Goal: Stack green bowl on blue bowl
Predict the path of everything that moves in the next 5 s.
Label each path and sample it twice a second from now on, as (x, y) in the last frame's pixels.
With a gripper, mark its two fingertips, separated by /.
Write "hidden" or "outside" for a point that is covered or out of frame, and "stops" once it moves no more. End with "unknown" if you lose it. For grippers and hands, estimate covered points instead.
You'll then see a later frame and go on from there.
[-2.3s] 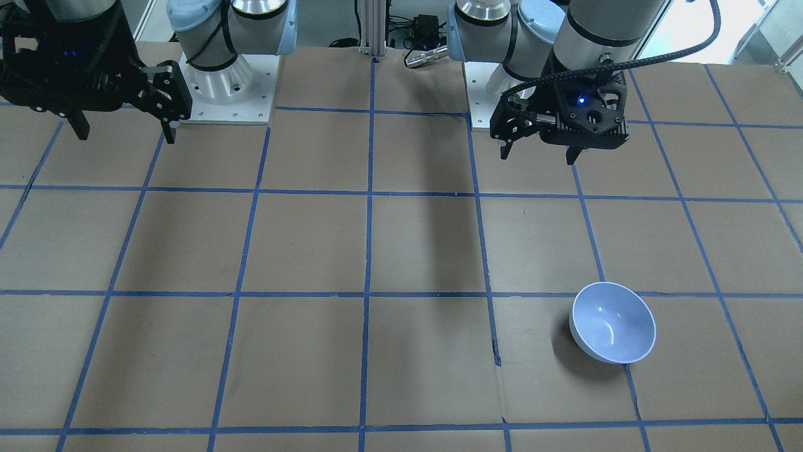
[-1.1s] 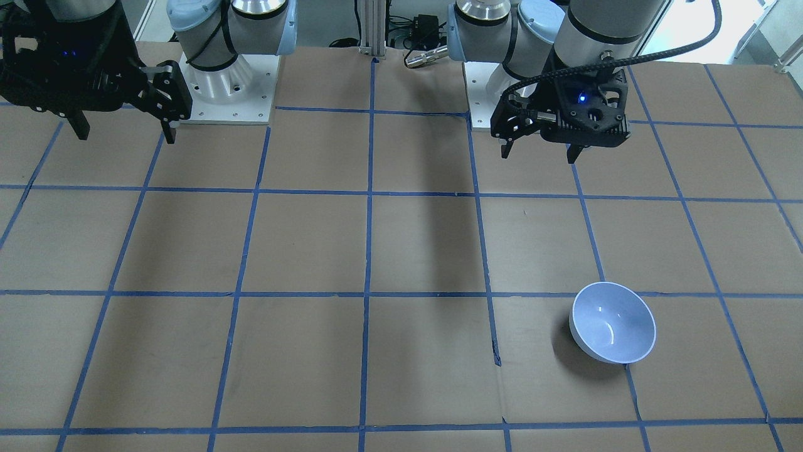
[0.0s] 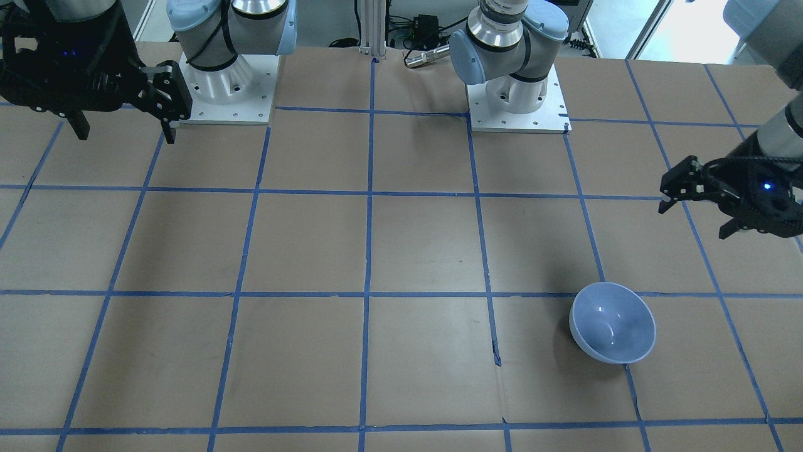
robot's left gripper: (718, 234)/(664, 211) (795, 277)/(744, 246) outside outside outside outside outside outside stops

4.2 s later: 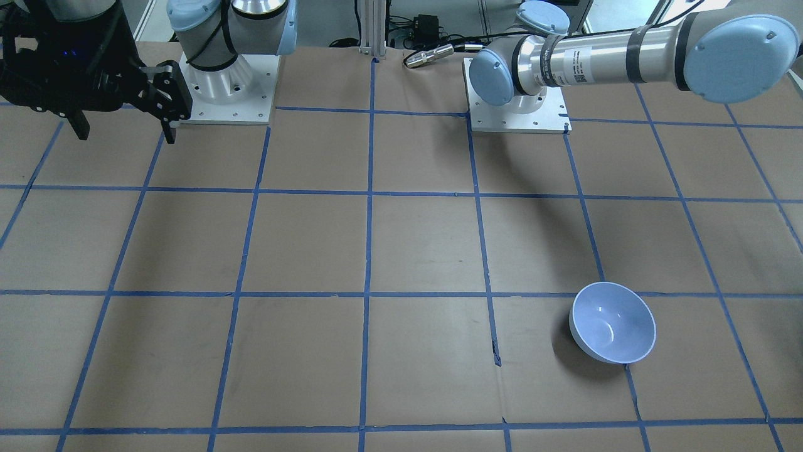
green bowl: hidden hidden hidden hidden hidden hidden (654, 299) (641, 304) (626, 312) (619, 318) (619, 318)
robot's left gripper: outside outside outside outside outside (711, 278)/(710, 275) (631, 263)/(630, 261) (616, 270)/(615, 268) (617, 274)/(611, 261) (623, 273)/(596, 233) (603, 230)/(562, 189)

